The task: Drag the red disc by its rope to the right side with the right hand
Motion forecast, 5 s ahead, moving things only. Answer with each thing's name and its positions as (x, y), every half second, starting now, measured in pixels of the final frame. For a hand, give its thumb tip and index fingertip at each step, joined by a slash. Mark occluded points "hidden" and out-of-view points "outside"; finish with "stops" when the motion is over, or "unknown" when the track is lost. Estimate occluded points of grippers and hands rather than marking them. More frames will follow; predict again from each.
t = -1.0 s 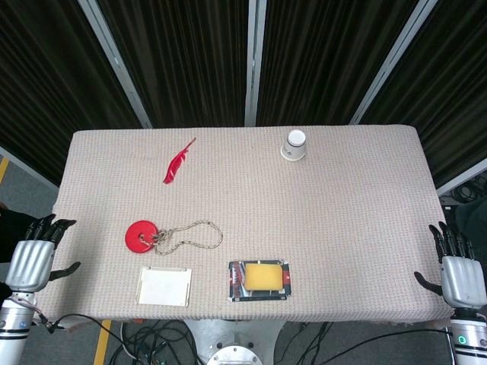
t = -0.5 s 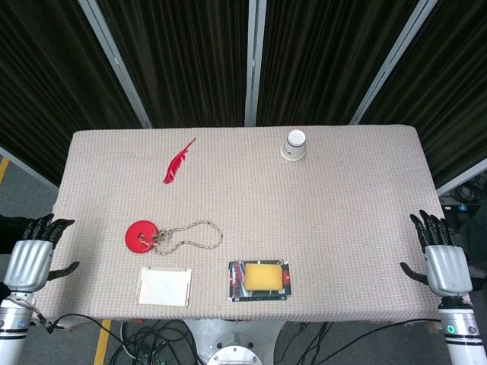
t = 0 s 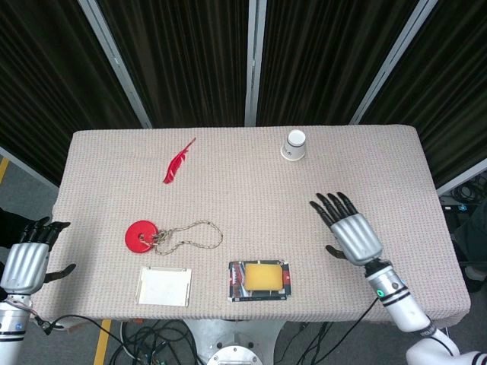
red disc with rope: (142, 236) (142, 236) (142, 236) (142, 236) (142, 236) (142, 236) (142, 236) (142, 236) (194, 224) (287, 202) (345, 192)
left robot hand: (75, 265)/(70, 224) (71, 266)/(66, 224) (66, 267)/(59, 225) (63, 268)/(55, 226) (62, 268)/(54, 226) (62, 267)/(53, 226) (62, 267)/(53, 226) (62, 268)/(54, 226) (64, 267)/(57, 225) (69, 266)/(63, 224) (71, 265)/(65, 224)
right robot hand: (326, 247)/(310, 202) (261, 255)/(236, 217) (230, 256)/(203, 222) (220, 261)/(193, 228) (218, 264)/(193, 231) (215, 263)/(193, 230) (212, 248)/(198, 229) (227, 235)/(217, 220) (287, 204)/(281, 190) (377, 183)/(372, 168) (414, 182)/(410, 166)

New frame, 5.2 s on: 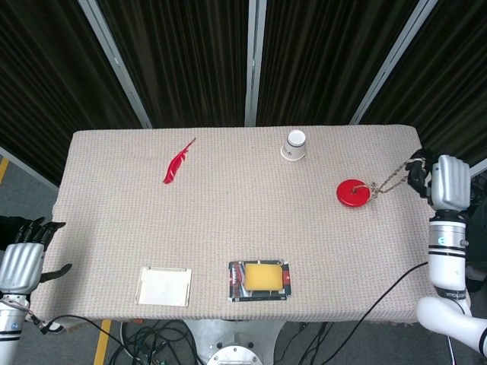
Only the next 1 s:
red disc with rope: (353, 193) (343, 199) (343, 199)
right robot hand: (412, 185)/(408, 168) (352, 195)/(348, 179) (363, 208)/(373, 155)

